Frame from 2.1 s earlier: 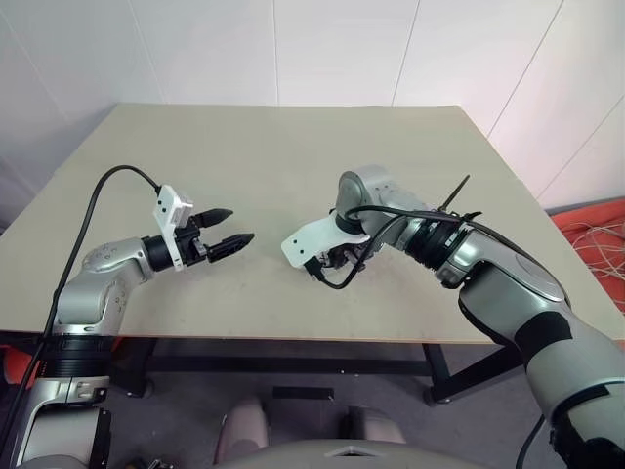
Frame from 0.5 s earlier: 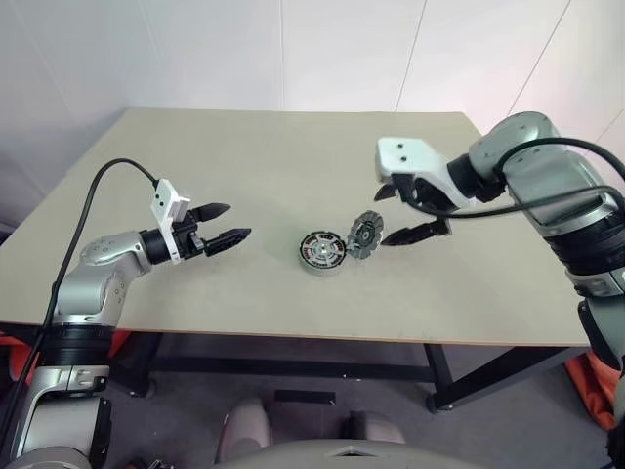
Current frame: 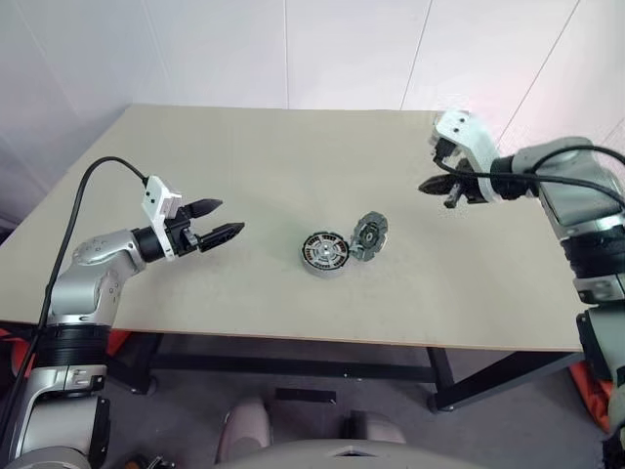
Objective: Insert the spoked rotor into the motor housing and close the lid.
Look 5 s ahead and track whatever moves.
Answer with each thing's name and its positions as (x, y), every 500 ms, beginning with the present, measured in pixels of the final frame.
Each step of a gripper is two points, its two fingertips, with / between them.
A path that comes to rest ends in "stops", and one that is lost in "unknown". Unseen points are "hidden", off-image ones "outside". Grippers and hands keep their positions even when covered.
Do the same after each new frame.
grey motor lid: (368, 235) (366, 235) (363, 235) (351, 234) (331, 242) (323, 248) stops
left gripper: (223, 202)/(245, 225) (221, 205)/(243, 227) (220, 209)/(242, 232) (220, 209)/(242, 233) (220, 208)/(242, 232) (223, 209)/(245, 232) (228, 224)/(247, 247) (243, 243)/(259, 272) (244, 243)/(260, 272) (240, 241)/(256, 270) (239, 240)/(255, 268)
right gripper: (419, 187)/(418, 190) (406, 211)/(405, 215) (379, 222)/(379, 226) (358, 225)/(358, 228) (327, 231)/(327, 234) (320, 239)/(319, 242) (322, 234)/(320, 238) (323, 229)/(313, 252) (328, 224)/(311, 257) (326, 230)/(314, 263) (323, 231)/(311, 257)

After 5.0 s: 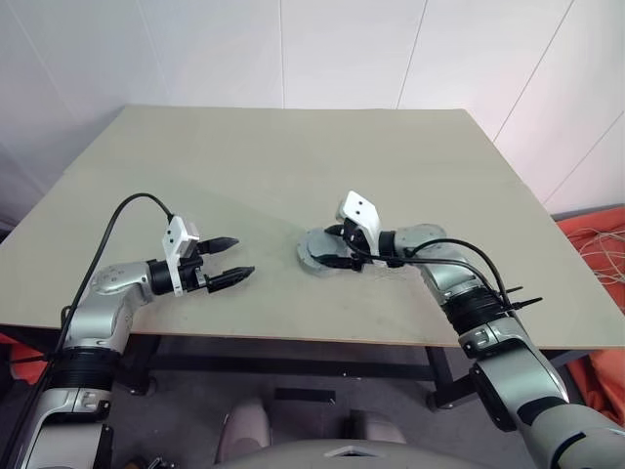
left gripper: (239, 240)/(255, 268) (239, 239)/(256, 267) (240, 234)/(257, 260) (241, 227)/(259, 251) (243, 222)/(262, 245) (291, 226)/(293, 228) (309, 240)/(311, 242) (312, 236)/(314, 239) (314, 237)/(316, 240) (315, 239)/(317, 242) (315, 243)/(317, 246)
right gripper: (323, 231)/(311, 257) (325, 230)/(313, 256) (325, 231)/(313, 258) (325, 231)/(313, 258) (325, 232)/(313, 259) (324, 232)/(312, 259) (325, 232)/(313, 259) (327, 234)/(315, 260) (337, 230)/(324, 260) (360, 222)/(343, 237) (353, 272)/(337, 259)

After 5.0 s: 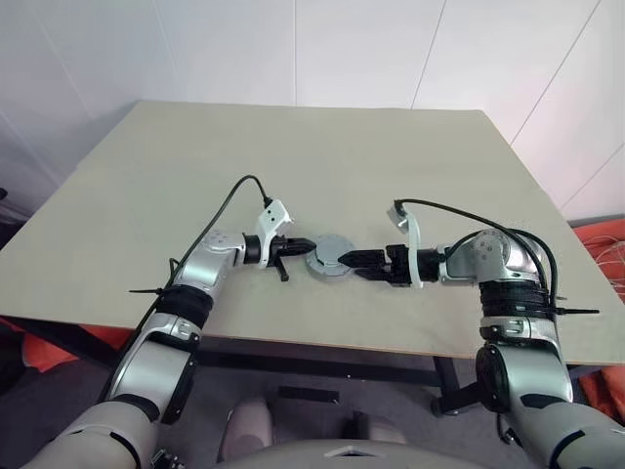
round grey motor housing: (330, 259) (327, 256) (325, 247) (321, 231) (317, 215) (312, 202) (306, 198) (295, 206) (290, 208) (282, 204) (257, 206)
grey motor lid: (330, 255) (327, 253) (325, 243) (321, 228) (317, 212) (312, 199) (306, 195) (295, 204) (290, 206) (282, 203) (257, 204)
left gripper: (315, 243)/(317, 246) (312, 244)/(314, 247) (301, 237)/(304, 238) (285, 226)/(289, 222) (268, 214)/(274, 205) (263, 200)/(257, 187) (264, 201)/(258, 184) (274, 211)/(277, 193) (277, 213)/(284, 195) (270, 210)/(275, 191) (248, 211)/(251, 193)
right gripper: (353, 272)/(337, 259) (347, 270)/(331, 250) (346, 257)/(333, 239) (344, 238)/(334, 222) (342, 219)/(335, 206) (339, 204)/(332, 191) (333, 198)/(325, 186) (321, 203)/(313, 192) (316, 204)/(307, 193) (322, 198)/(312, 188) (334, 196)/(321, 190)

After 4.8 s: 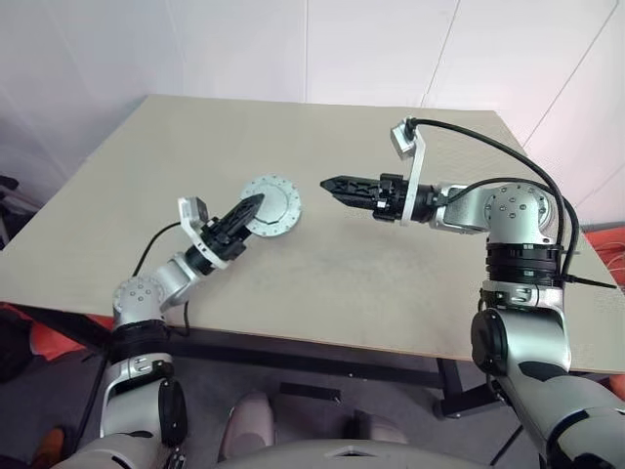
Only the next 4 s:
round grey motor housing: (270, 206) (238, 205) (205, 203) (187, 206) (188, 216) (191, 222) (192, 224) hidden hidden
grey motor lid: (270, 205) (238, 203) (205, 200) (187, 202) (188, 212) (191, 218) (192, 220) hidden hidden
left gripper: (261, 212)/(265, 193) (230, 210)/(231, 192) (198, 208)/(198, 190) (181, 210)/(179, 192) (182, 221)/(176, 193) (187, 238)/(183, 205) (196, 210)/(215, 194) (217, 197)/(247, 200) (235, 210)/(260, 224)
right gripper: (331, 195)/(319, 184) (339, 197)/(325, 198) (346, 199)/(330, 213) (351, 200)/(333, 222) (349, 201)/(332, 223) (348, 201)/(331, 223) (366, 201)/(346, 223) (383, 214)/(364, 240) (388, 228)/(372, 257)

